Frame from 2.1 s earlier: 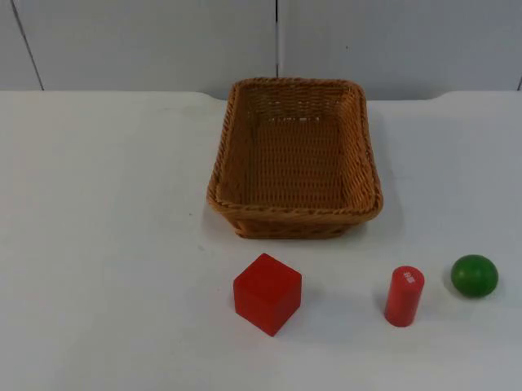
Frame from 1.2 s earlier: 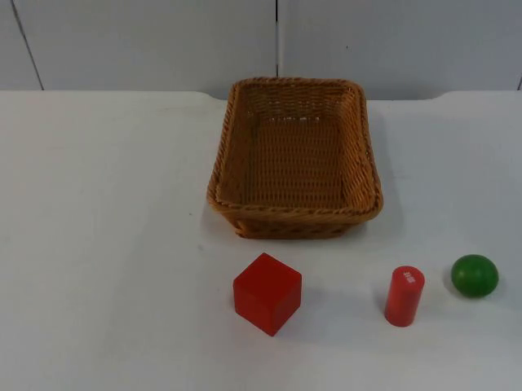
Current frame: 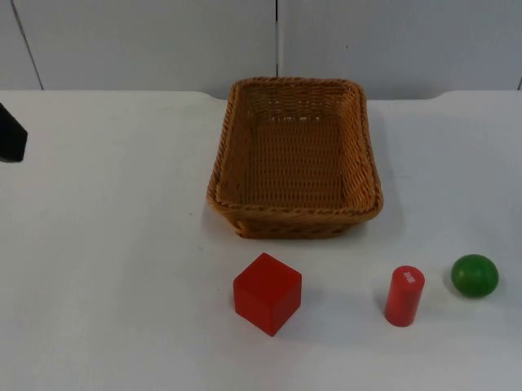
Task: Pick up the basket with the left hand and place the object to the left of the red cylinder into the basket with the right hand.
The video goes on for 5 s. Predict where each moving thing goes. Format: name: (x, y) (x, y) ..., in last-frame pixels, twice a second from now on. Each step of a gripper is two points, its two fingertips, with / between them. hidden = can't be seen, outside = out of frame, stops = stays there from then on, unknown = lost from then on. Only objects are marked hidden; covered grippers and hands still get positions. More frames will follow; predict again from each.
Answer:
brown wicker basket: (294, 158) (294, 158) (294, 158) (294, 158) (294, 158) (295, 161) (302, 81) (226, 83) (109, 167) (52, 216) (51, 215)
robot's left gripper: outside/(1, 150) (83, 233)/(167, 242) (187, 205)/(263, 223) (205, 123)/(272, 133) (206, 135)/(265, 132) (243, 158)/(250, 157) (250, 63)/(257, 60) (213, 71)/(222, 68) (31, 161)/(40, 158) outside outside

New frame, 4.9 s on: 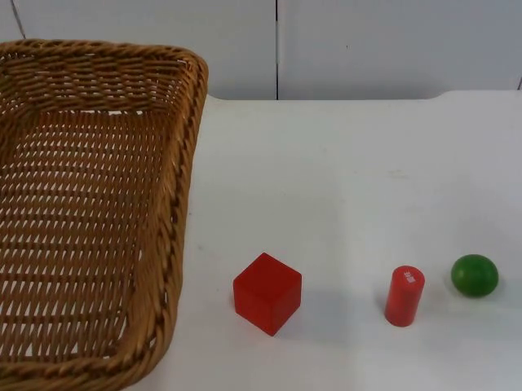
brown wicker basket: (51, 212) (51, 228) (51, 229) (51, 230) (51, 231) (51, 231) (51, 231) (50, 231) (50, 232) (49, 237) (49, 239)
red cube: (268, 293) (268, 293) (264, 293) (266, 296) (279, 245) (309, 139) (269, 0) (118, 76) (110, 158) (113, 166) (114, 169)
robot's right gripper: outside (371, 273)/(418, 202) (237, 308)/(283, 245) (244, 307)/(267, 275) (253, 274)/(275, 240) (299, 119)/(326, 82) outside (76, 62)/(117, 36) (71, 150)/(115, 116) outside outside

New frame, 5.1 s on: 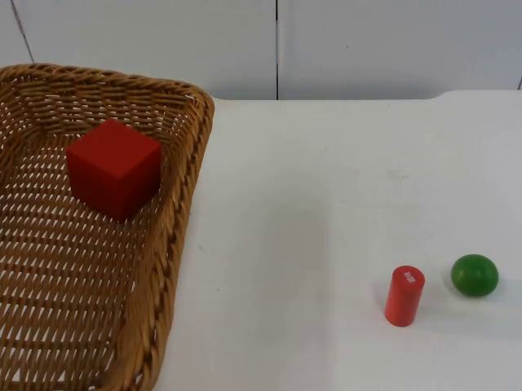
brown wicker basket: (49, 239) (49, 239) (52, 228) (141, 167) (221, 152) (263, 162) (272, 164) stops
red cube: (114, 169) (114, 169) (116, 161) (195, 118) (267, 118) (302, 134) (309, 138) stops
robot's left gripper: outside outside outside (59, 173)/(68, 170) (201, 138)/(207, 136) (216, 162)/(238, 152) (168, 138)/(220, 119) (107, 127)/(167, 118) (28, 123)/(105, 118) outside outside

